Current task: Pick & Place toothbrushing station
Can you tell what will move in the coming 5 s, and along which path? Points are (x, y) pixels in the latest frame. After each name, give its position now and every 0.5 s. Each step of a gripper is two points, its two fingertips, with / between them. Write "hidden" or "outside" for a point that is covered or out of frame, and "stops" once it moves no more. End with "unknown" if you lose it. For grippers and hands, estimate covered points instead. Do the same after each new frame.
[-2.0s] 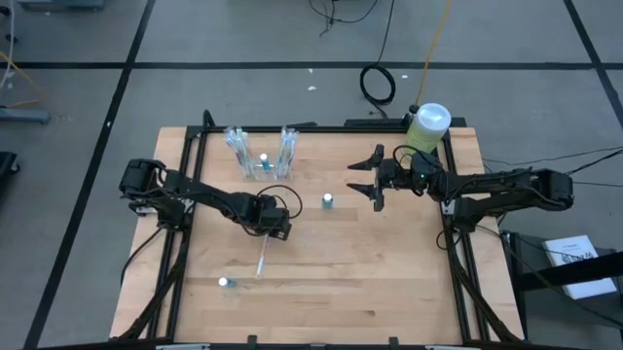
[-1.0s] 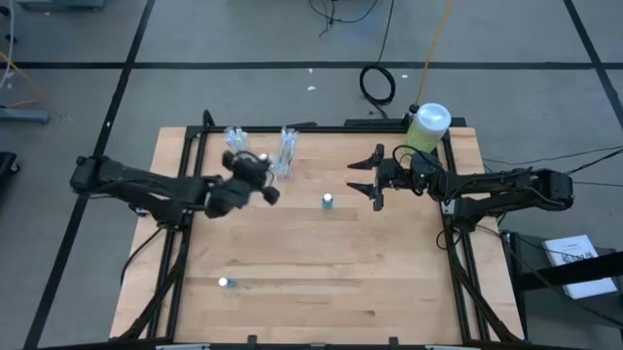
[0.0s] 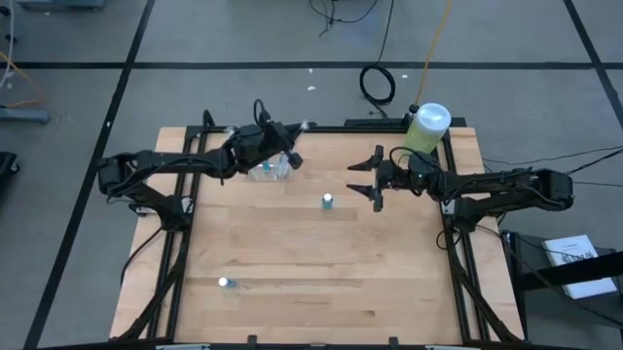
wrapped toothbrush: (295, 139) (291, 143) (286, 148) (284, 150) (281, 150) stops
robot's left gripper: (303, 127)/(303, 127) (295, 137)/(295, 137) (290, 145)/(290, 145) (289, 148)/(289, 149) (281, 144)/(291, 152) (286, 143)/(297, 157) (272, 154)/(282, 168) (275, 158)/(281, 175) (275, 159)/(282, 176) (275, 160)/(281, 176) (298, 181)/(301, 198)
robot's right gripper: (346, 184)/(347, 168) (346, 187)/(347, 171) (346, 186)/(347, 170) (346, 186)/(347, 170) (346, 187)/(347, 171) (337, 200)/(338, 185) (333, 209)/(334, 195) (325, 210)/(327, 197) (321, 210)/(323, 199) (320, 210)/(321, 204) (308, 210)/(309, 205)

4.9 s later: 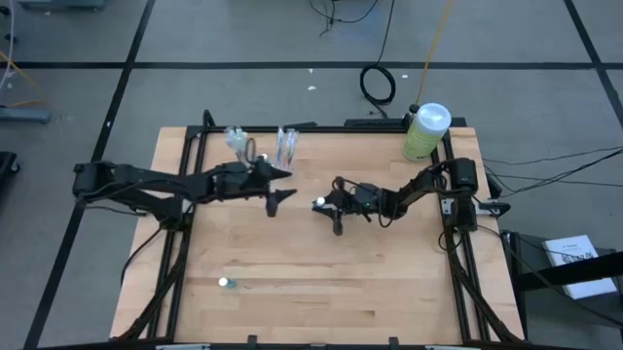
small teal mouthwash bottle: (319, 203) (305, 202) (303, 203) (303, 203) (304, 203) (299, 195) (275, 178) (252, 160) (251, 159) (254, 158) (257, 163)
robot's left gripper: (291, 174)/(296, 190) (303, 190)/(304, 208) (305, 193)/(306, 208) (306, 198)/(306, 208) (305, 200)/(306, 206) (301, 191)/(301, 195) (258, 153)/(261, 157) (251, 155)/(254, 157) (249, 154)/(252, 157) (252, 153)/(254, 155) (256, 158)/(259, 160)
robot's right gripper: (313, 209)/(313, 204) (298, 208)/(298, 203) (295, 208)/(295, 203) (296, 209)/(296, 204) (296, 209)/(296, 204) (296, 210)/(296, 202) (305, 206)/(306, 191) (314, 197)/(315, 181) stops

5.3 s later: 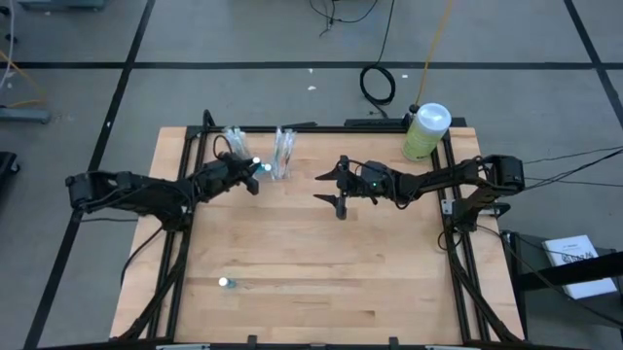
robot's left gripper: (257, 161)/(260, 163) (259, 162)/(262, 164) (257, 160)/(265, 167) (259, 159)/(268, 168) (263, 158)/(272, 170) (260, 162)/(269, 172) (260, 159)/(269, 169) (257, 156)/(267, 166) (260, 177)/(267, 189) (240, 255)/(243, 265) (250, 265)/(247, 284)

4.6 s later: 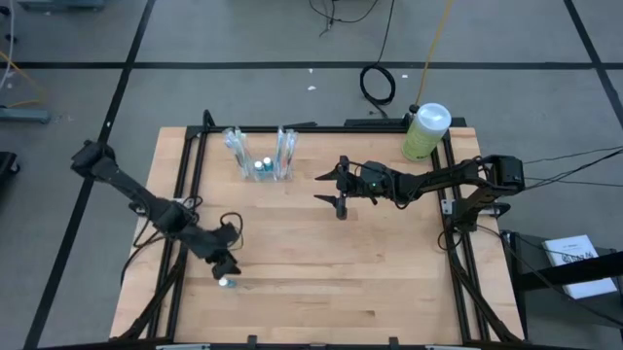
small teal mouthwash bottle: (227, 283) (227, 283) (227, 283) (227, 283) (227, 283) (232, 279) (247, 246) (259, 206) hidden hidden hidden
robot's left gripper: (237, 262)/(241, 272) (249, 267)/(246, 286) (223, 282)/(224, 299) (219, 271)/(220, 288) (221, 271)/(221, 287) (223, 274)/(223, 281) (245, 247)/(246, 254) (248, 175)/(251, 181) (253, 144)/(255, 150) (257, 147)/(258, 152) (260, 153)/(261, 158)
robot's right gripper: (313, 195)/(315, 179) (313, 195)/(314, 179) (313, 195)/(314, 180) (313, 195)/(314, 180) (313, 195)/(314, 180) (313, 195)/(314, 180) (313, 195)/(314, 180) (323, 187)/(325, 171) stops

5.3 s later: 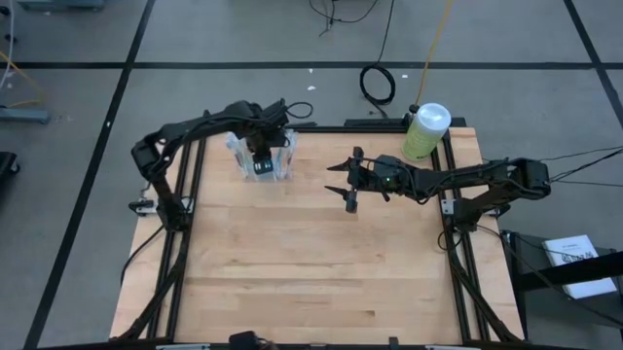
robot's left gripper: (261, 155)/(262, 160) (262, 159)/(262, 164) (260, 155)/(262, 167) (256, 143)/(259, 160) (243, 127)/(249, 146) (215, 151)/(218, 172) (230, 165)/(234, 182) (242, 178)/(243, 196) (242, 187)/(245, 205) stops
robot's right gripper: (324, 185)/(327, 169) (324, 186)/(327, 170) (325, 187)/(327, 171) (325, 187)/(327, 171) (325, 187)/(328, 171) (350, 179)/(353, 162) (373, 178)/(376, 161) (380, 171)/(386, 156) (379, 177)/(383, 163) (395, 185)/(398, 170) (398, 188)/(401, 173)

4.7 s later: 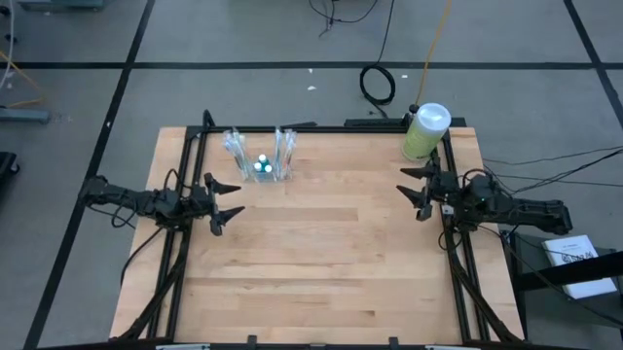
robot's right gripper: (397, 185)/(400, 170) (395, 190)/(398, 175) (390, 194)/(393, 180) stops

